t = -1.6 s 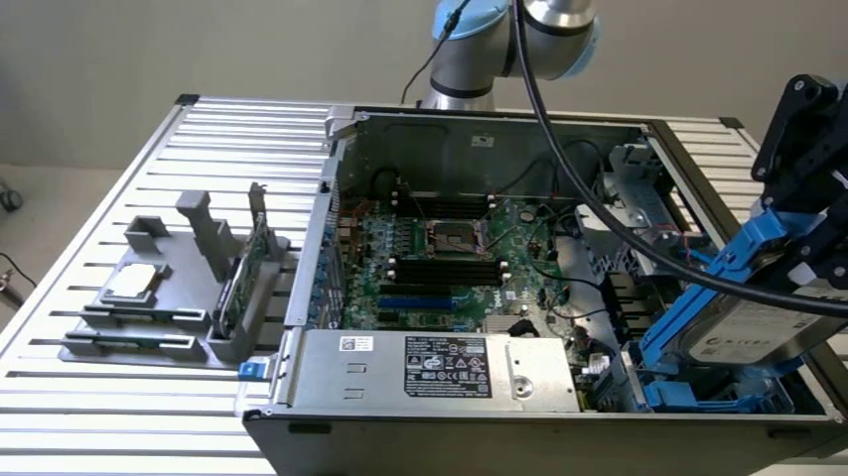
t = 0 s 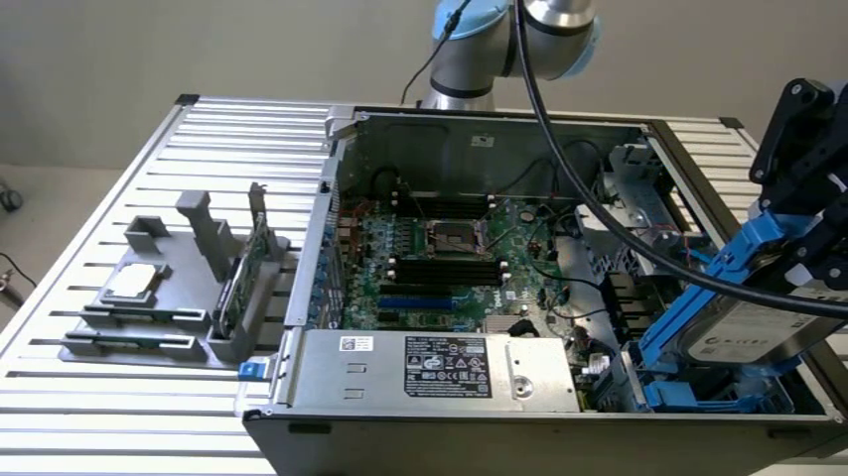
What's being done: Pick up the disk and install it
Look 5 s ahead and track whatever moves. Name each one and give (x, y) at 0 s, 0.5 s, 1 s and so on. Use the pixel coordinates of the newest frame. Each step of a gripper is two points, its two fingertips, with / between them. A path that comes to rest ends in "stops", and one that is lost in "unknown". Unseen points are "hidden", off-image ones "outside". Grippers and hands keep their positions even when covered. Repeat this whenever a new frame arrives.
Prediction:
hard disk in blue caddy: (737, 316) (736, 317) (735, 317) (733, 318) (732, 319) (730, 320) (728, 322) (725, 323) (723, 325) (721, 328) (719, 331)
gripper: (736, 274)/(754, 304) (735, 274)/(752, 304) (734, 275)/(751, 305) (733, 277)/(749, 307) (731, 278)/(747, 308) (728, 279)/(744, 309) (725, 280)/(741, 310) (723, 281)/(738, 310) (723, 282)/(739, 312) (723, 286)/(739, 316) (722, 290)/(738, 321)

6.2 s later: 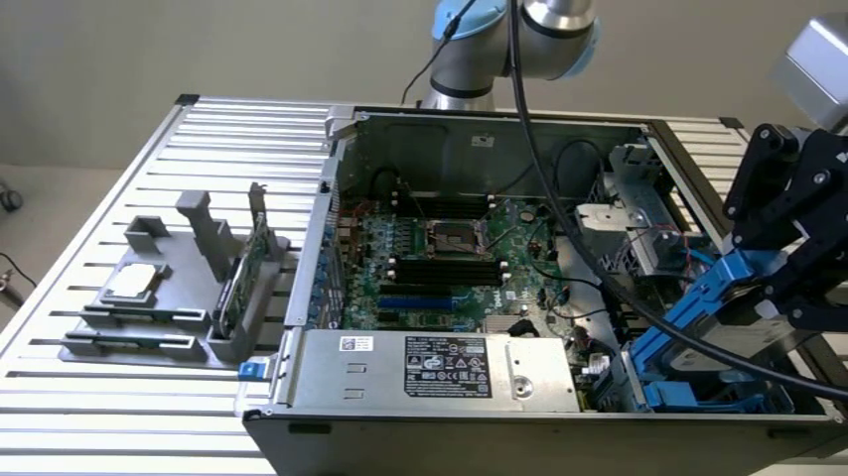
hard disk in blue caddy: (714, 338) (705, 349) (697, 360) (688, 370) (679, 381) stops
gripper: (713, 297)/(728, 327) (707, 298)/(722, 329) (706, 299)/(721, 329) (706, 299)/(721, 330) (704, 294)/(724, 334) (705, 294)/(725, 335) (710, 297)/(731, 337) (712, 302)/(733, 341) (718, 321)/(724, 333) (720, 332)/(721, 332) (720, 337)/(721, 337)

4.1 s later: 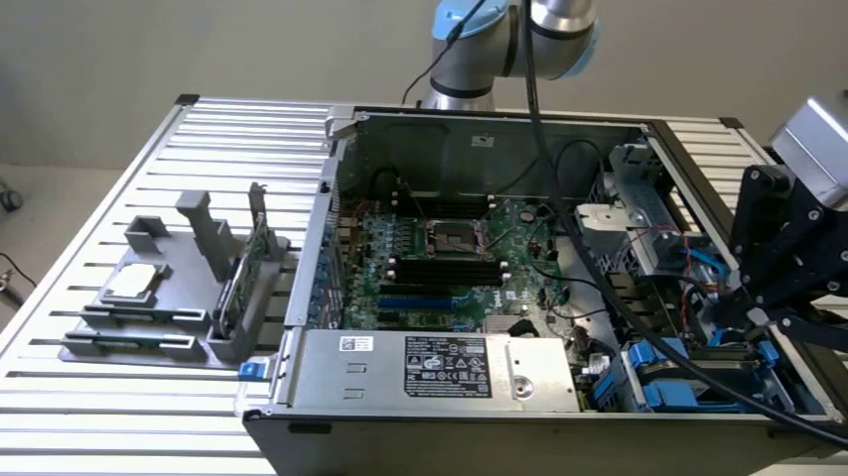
gripper: (719, 323)/(723, 332) (720, 333)/(721, 333) (720, 338)/(721, 338) (718, 340)/(718, 341) (714, 340)/(714, 341) (711, 344)/(711, 345) (709, 347)/(710, 348) (707, 351)/(707, 352) (704, 354)/(704, 355) (703, 357)/(703, 358) (699, 360)/(699, 361)

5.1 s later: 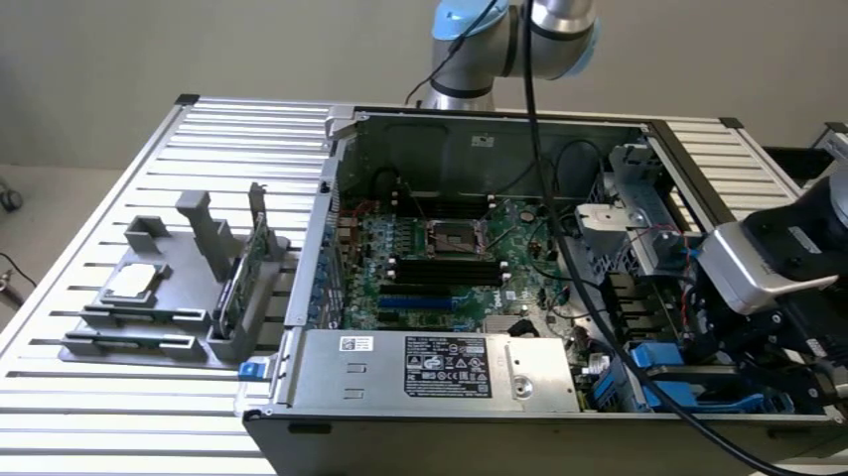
gripper: (698, 360)/(698, 361) (695, 361)/(696, 362) (694, 362)/(694, 362) (693, 363)/(693, 363) (696, 359)/(697, 360) (711, 346)/(712, 346) (722, 329)/(723, 330) (714, 320)/(715, 321) stops

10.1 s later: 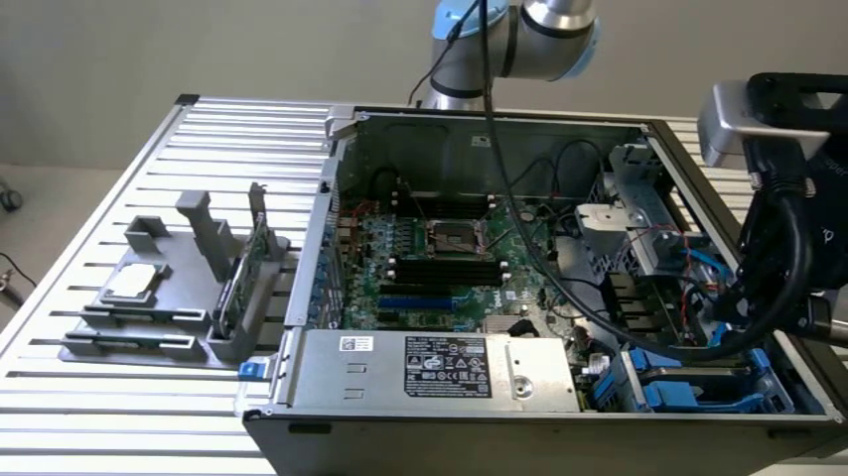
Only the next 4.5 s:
gripper: (726, 323)/(726, 324) (728, 325)/(728, 326) (731, 327)/(731, 327) (733, 329)/(733, 330) (735, 331)/(735, 332) (736, 334)/(735, 335) (734, 337)/(734, 337) (729, 339)/(728, 339) stops

